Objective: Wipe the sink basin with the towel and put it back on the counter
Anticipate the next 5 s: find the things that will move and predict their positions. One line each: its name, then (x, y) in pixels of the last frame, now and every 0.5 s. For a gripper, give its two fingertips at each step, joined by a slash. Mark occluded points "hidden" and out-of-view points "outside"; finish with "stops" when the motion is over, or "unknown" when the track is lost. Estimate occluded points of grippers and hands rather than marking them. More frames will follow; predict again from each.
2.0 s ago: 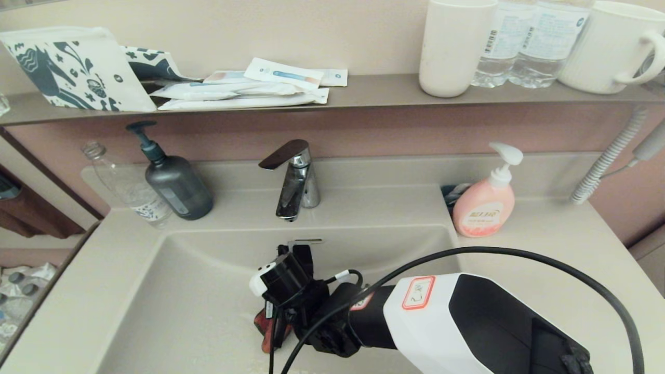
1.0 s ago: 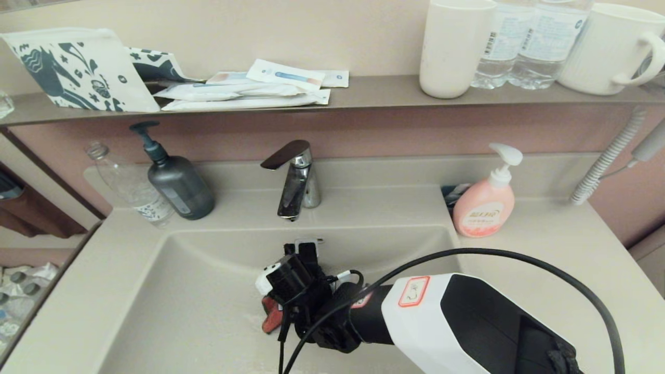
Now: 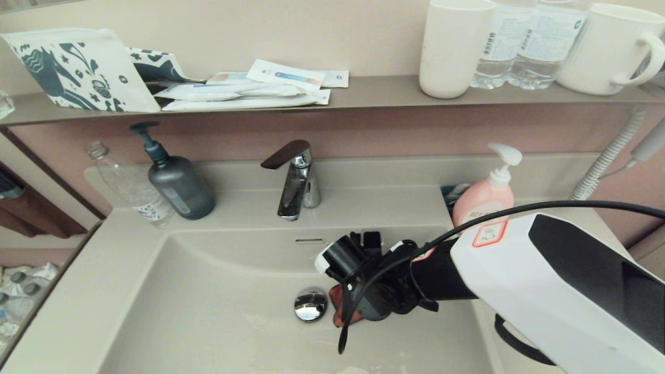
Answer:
red and dark grey towel: (355, 300) (390, 297) (396, 294) (372, 293) (344, 296) (322, 295) (309, 293) (312, 292) (333, 289) (376, 275) (418, 262)
robot's right gripper: (373, 283)/(377, 283) (404, 272)/(408, 272) (410, 264)/(414, 264) (384, 265)/(388, 265) (340, 265)/(344, 265) (302, 280)/(306, 279) (280, 287)/(284, 286) (298, 280)/(302, 279) (333, 281)/(337, 281) (376, 283)/(379, 282) (423, 265)/(428, 264)

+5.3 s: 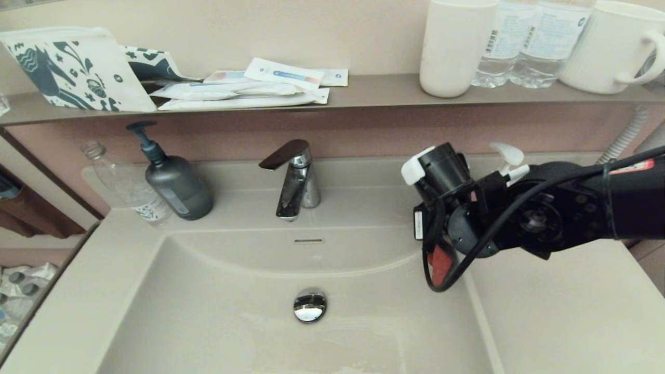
red and dark grey towel: (447, 252) (437, 213) (422, 226) (413, 236) (409, 236) (396, 241) (375, 252) (388, 244) (400, 236) (401, 233) (394, 233)
robot's right gripper: (428, 214)/(433, 214) (418, 170)/(423, 170) (404, 200)/(409, 201) (400, 212)/(405, 212) (402, 215)/(406, 215) (377, 222)/(381, 222) (371, 229)/(375, 229) (405, 204)/(409, 205) (409, 205)/(413, 205) (365, 215)/(369, 215) (367, 210)/(371, 211)

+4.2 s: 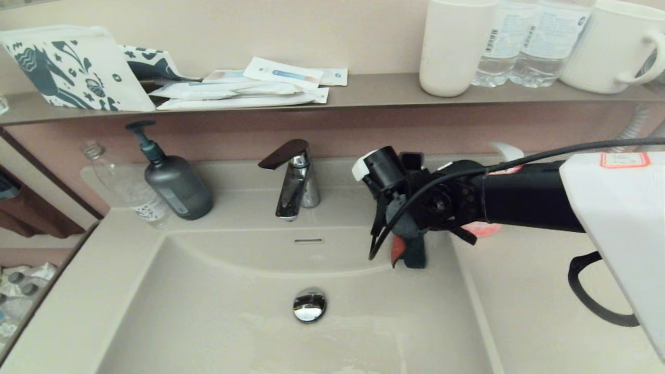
red and dark grey towel: (405, 233) (398, 233) (391, 233) (411, 230) (392, 231) (371, 236) (388, 236) (409, 236) (389, 238) (374, 236) (387, 231)
robot's right gripper: (394, 206)/(399, 207) (355, 213)/(359, 213) (384, 206)/(388, 206) (408, 200)/(412, 200) (375, 205)/(379, 205) (343, 212)/(347, 212) (382, 208)/(386, 208) (410, 210)/(414, 211) (382, 215)/(386, 215) (357, 211)/(361, 211) (383, 211)/(387, 211)

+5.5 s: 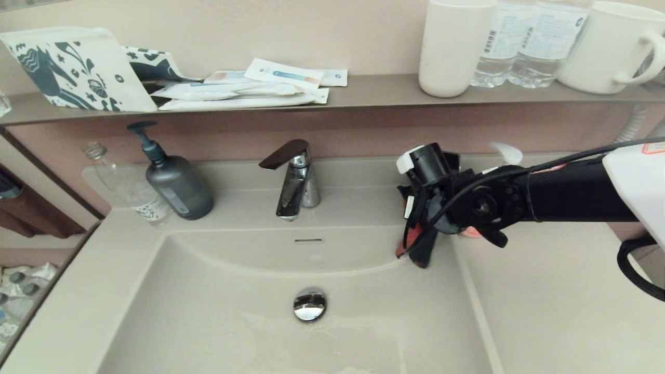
red and dark grey towel: (419, 228) (397, 230) (375, 233) (381, 229) (409, 228) (411, 238) (391, 245) (380, 240) (401, 233) (406, 251) (389, 275)
robot's right gripper: (420, 203)/(424, 204) (400, 208)/(404, 209) (352, 210)/(356, 210) (374, 208)/(378, 208) (412, 213)/(416, 214) (409, 226)/(413, 226) (374, 221)/(378, 221) (364, 216)/(368, 216) (399, 204)/(403, 205) (396, 229)/(401, 229) (365, 250)/(370, 249)

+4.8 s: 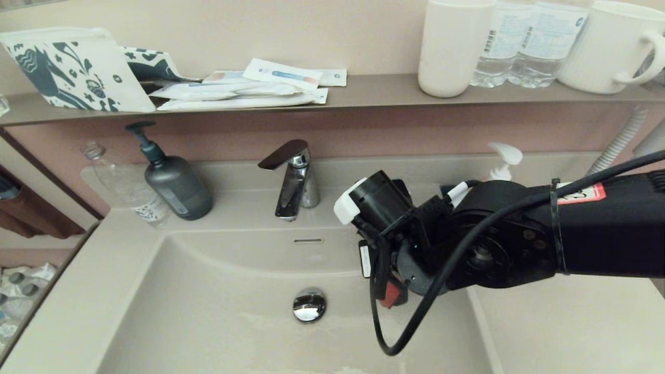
red and dark grey towel: (393, 272) (384, 278) (386, 265) (403, 260) (411, 259) (386, 262) (351, 269) (356, 263) (394, 256) (427, 247) (482, 265)
robot's right gripper: (375, 245)/(380, 244) (363, 249)/(368, 248) (366, 239)/(371, 238) (396, 228)/(400, 228) (422, 225)/(426, 225) (376, 224)/(380, 224) (340, 239)/(344, 239) (350, 232)/(354, 232) (397, 220)/(401, 220) (437, 213)/(441, 213) (482, 231)/(488, 230)

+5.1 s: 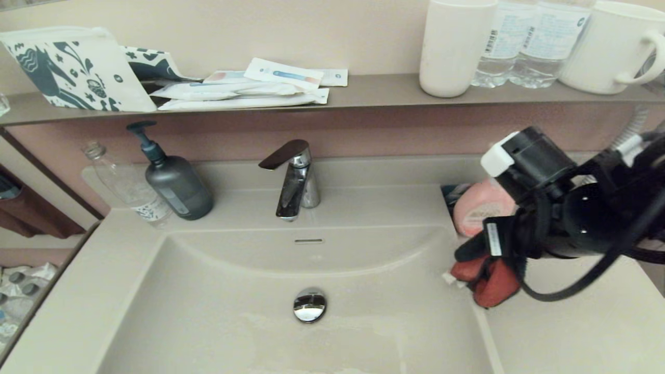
red and dark grey towel: (489, 268) (527, 302) (564, 335) (568, 324) (536, 289) (502, 296) (552, 331) (585, 303) (561, 302) (534, 303) (542, 305)
robot's right gripper: (496, 234)/(502, 234) (597, 285)/(604, 285) (566, 316)/(573, 317) (559, 305)/(564, 306) (519, 272)/(524, 273) (479, 290)/(483, 290) (549, 332)/(555, 332) (577, 300)/(583, 302) (531, 278)/(536, 279) (520, 299)/(525, 299) (540, 306)/(545, 307)

